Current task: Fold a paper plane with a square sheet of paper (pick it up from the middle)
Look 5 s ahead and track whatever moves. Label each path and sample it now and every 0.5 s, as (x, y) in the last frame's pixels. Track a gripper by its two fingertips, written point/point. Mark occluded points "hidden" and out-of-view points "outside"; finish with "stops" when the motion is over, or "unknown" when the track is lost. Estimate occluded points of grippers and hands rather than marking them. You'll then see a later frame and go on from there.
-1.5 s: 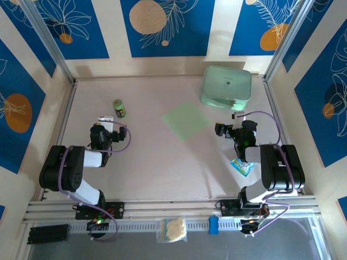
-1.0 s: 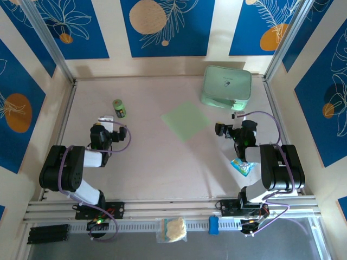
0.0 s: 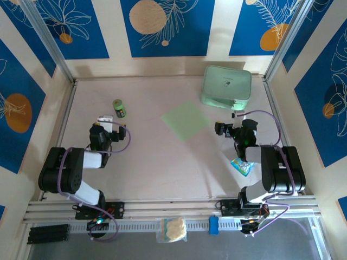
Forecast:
light green paper sheet: (186, 121) (186, 121) (186, 121) (186, 122) (183, 129) (171, 143) stops
robot's left gripper: (103, 123)/(122, 124) (94, 116)/(113, 112) (106, 121)/(121, 114) (110, 122)/(124, 115) (112, 122)/(125, 114) (118, 127)/(132, 118) (150, 135)/(167, 132) (162, 138)/(179, 140) (164, 142)/(180, 144) (165, 142)/(179, 144) (166, 142)/(177, 143)
robot's right gripper: (219, 122)/(236, 121) (218, 104)/(235, 107) (190, 119)/(206, 123) (184, 112)/(199, 116) (181, 126)/(197, 130) (167, 136)/(182, 143) (187, 127)/(203, 135) (210, 126)/(225, 136) stops

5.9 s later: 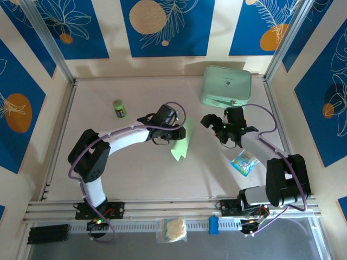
light green paper sheet: (182, 138) (173, 144) (172, 145) (170, 146) (169, 146) (168, 147) stops
robot's left gripper: (178, 135)/(184, 135) (167, 142)/(172, 140) (164, 145)/(170, 144) (157, 145)/(166, 143) (158, 145)/(168, 143) (159, 147)/(167, 147) stops
robot's right gripper: (204, 123)/(216, 133) (190, 131)/(198, 137) (178, 136)/(179, 137) (177, 140)/(178, 140) (175, 138)/(178, 140) (184, 132)/(187, 134) (183, 134)/(187, 136) (185, 137)/(188, 138) (186, 138)/(189, 140) (186, 138)/(189, 140) (184, 140)/(187, 142)

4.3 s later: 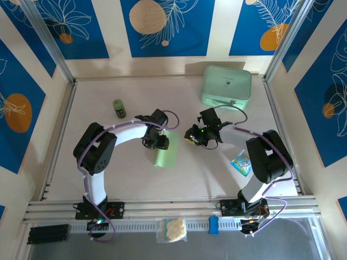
robot's left gripper: (158, 147)/(165, 149) (158, 147)/(165, 149) (158, 147)/(165, 149) (158, 147)/(165, 149) (158, 147)/(165, 149) (157, 142)/(165, 143) (165, 142)/(170, 142) (163, 148)/(166, 148) (159, 150)/(161, 150) (161, 148)/(163, 147) (158, 157)/(161, 156)
robot's right gripper: (186, 138)/(189, 140) (185, 139)/(188, 141) (181, 142)/(183, 144) (173, 145)/(173, 145) stops

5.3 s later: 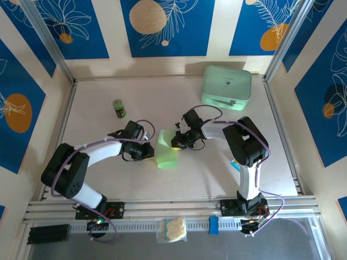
robot's left gripper: (152, 157)/(154, 156) (160, 158)/(162, 157) (153, 164)/(155, 163) (162, 162)/(163, 161) (155, 171)/(156, 171) (161, 145)/(162, 145) (160, 145)/(162, 145) (155, 139)/(157, 139) (164, 140)/(165, 139) (156, 137)/(158, 136) (161, 133)/(162, 132)

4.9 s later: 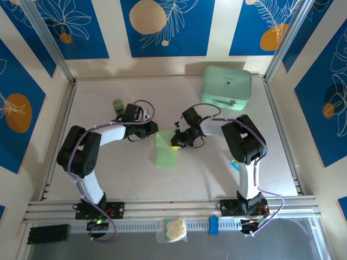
light green paper sheet: (166, 148) (166, 148) (167, 148) (169, 148) (173, 147) (177, 147) stops
robot's left gripper: (157, 131)/(159, 130) (159, 135)/(160, 134) (150, 125)/(152, 124) (159, 133)/(161, 133) (161, 137)/(162, 137) (167, 138)/(168, 137) (167, 138)/(168, 137) (166, 137)/(167, 137) (166, 137)/(167, 137) (166, 137)/(167, 137) (167, 133)/(170, 132)
robot's right gripper: (174, 148)/(174, 148) (174, 148)/(174, 148) (174, 147)/(174, 147) (176, 144)/(176, 144) (175, 147)/(175, 147) (171, 147)/(172, 147) (169, 151)/(169, 151) (172, 163)/(172, 163) (169, 160)/(169, 160) (172, 164)/(172, 164) (178, 154)/(180, 155)

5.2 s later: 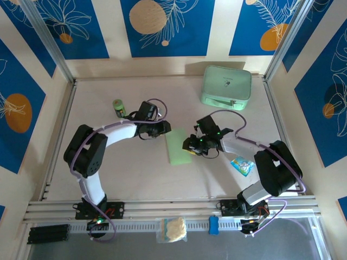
robot's left gripper: (167, 132)/(171, 130) (168, 144)/(171, 143) (168, 144)/(170, 144) (168, 144)/(170, 144) (168, 144)/(170, 144) (168, 144)/(170, 144) (167, 140)/(172, 139) stops
robot's right gripper: (184, 149)/(189, 151) (188, 150)/(194, 153) (187, 155)/(193, 158) (186, 157)/(190, 159) (187, 154)/(190, 156) (187, 155)/(188, 156) (189, 156)/(189, 156) (185, 152)/(185, 152) (179, 149)/(179, 149) stops

